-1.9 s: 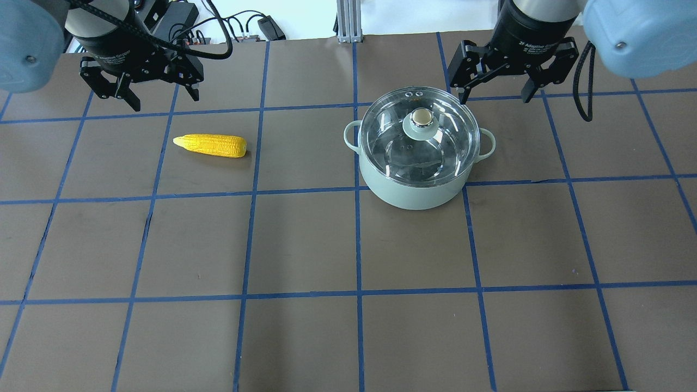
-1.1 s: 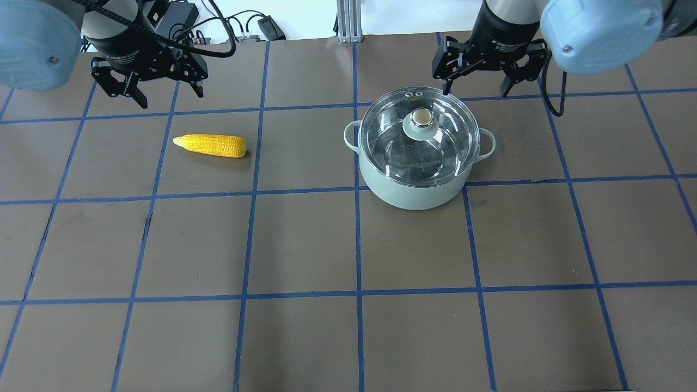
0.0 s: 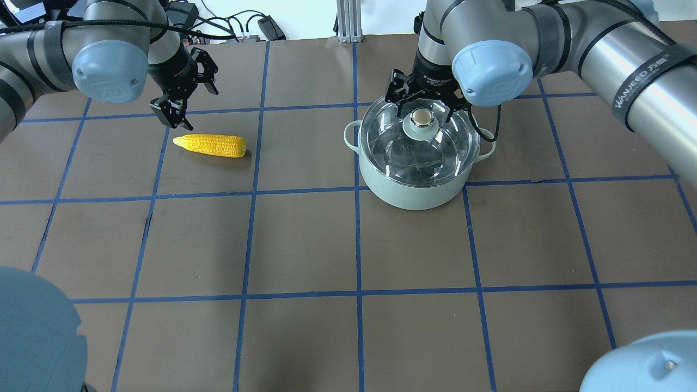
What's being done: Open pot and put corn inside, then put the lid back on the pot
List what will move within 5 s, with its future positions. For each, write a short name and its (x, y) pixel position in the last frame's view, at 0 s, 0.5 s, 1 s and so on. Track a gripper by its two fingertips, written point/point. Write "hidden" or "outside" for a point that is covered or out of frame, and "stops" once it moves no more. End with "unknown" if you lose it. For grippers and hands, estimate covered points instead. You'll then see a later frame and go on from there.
yellow corn cob: (211, 145) (211, 145) (211, 145) (211, 145) (211, 144) (210, 143) (199, 116) (233, 94) (320, 99) (387, 118) (415, 139)
glass pot lid with knob: (419, 135) (419, 135) (419, 135) (420, 134) (433, 125) (445, 115) (531, 102) (637, 102) (658, 111) (663, 113) (664, 112)
robot's left gripper: (190, 127)/(213, 95) (184, 150)/(199, 120) (194, 154)/(207, 124) (200, 156)/(211, 127) (203, 160)/(214, 133) (207, 151)/(212, 138) (197, 127)/(201, 112) (229, 101)/(231, 88) (316, 104)/(317, 90) (379, 126)/(380, 111) (404, 146)/(405, 132)
robot's right gripper: (401, 113)/(445, 118) (401, 116)/(443, 121) (403, 119)/(440, 123) (408, 120)/(432, 123) (410, 115)/(434, 117) (429, 99)/(454, 99) (515, 82)/(543, 80) (623, 83)/(651, 77) (650, 93)/(678, 87) stops

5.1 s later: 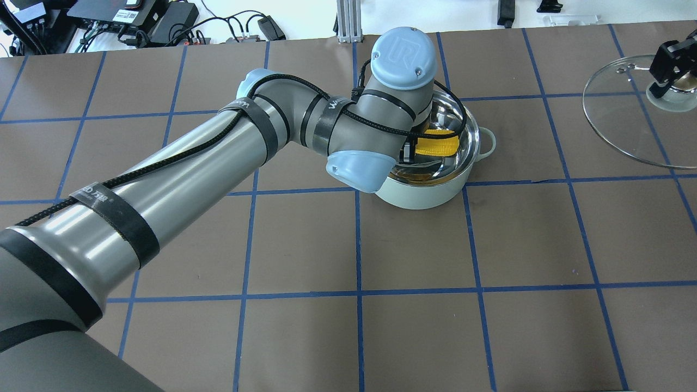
glass pot lid with knob: (664, 112) (664, 112) (661, 109) (635, 100) (590, 95) (507, 100) (444, 115) (429, 124) (423, 130) (419, 134) (419, 135)
robot's left gripper: (409, 149)/(409, 135) (414, 149)/(414, 133) (418, 151)/(423, 108) (406, 132)/(430, 90) (310, 95)/(347, 62) (225, 82)/(273, 67) (174, 83)/(231, 76) (156, 83)/(215, 80) (130, 83)/(187, 79) (133, 93)/(186, 86) (135, 99)/(188, 91)
robot's right gripper: (654, 93)/(682, 86) (653, 92)/(681, 85) (652, 92)/(680, 85) (625, 82)/(654, 76) (575, 76)/(604, 73) (492, 81)/(519, 80) (431, 97)/(456, 98) (418, 107)/(442, 109) (413, 110)/(437, 112) (408, 115)/(431, 118) (407, 118)/(431, 121)

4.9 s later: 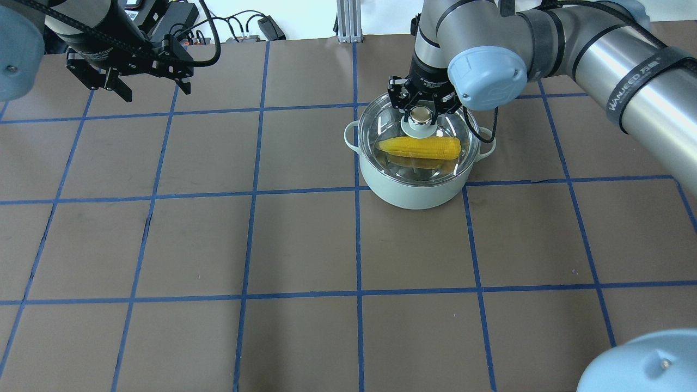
robot's left gripper: (133, 98)/(187, 90) (135, 99)/(189, 91) (138, 100)/(191, 92) (138, 102)/(191, 95) (139, 101)/(193, 96) (154, 111)/(209, 107) (156, 115)/(210, 111) stops
robot's right gripper: (407, 118)/(431, 121) (408, 118)/(431, 120) (408, 118)/(432, 121) (409, 118)/(433, 120) (409, 118)/(433, 120) (401, 111)/(442, 115) (425, 81)/(473, 82) (473, 91)/(531, 87) (475, 99)/(534, 93) stops

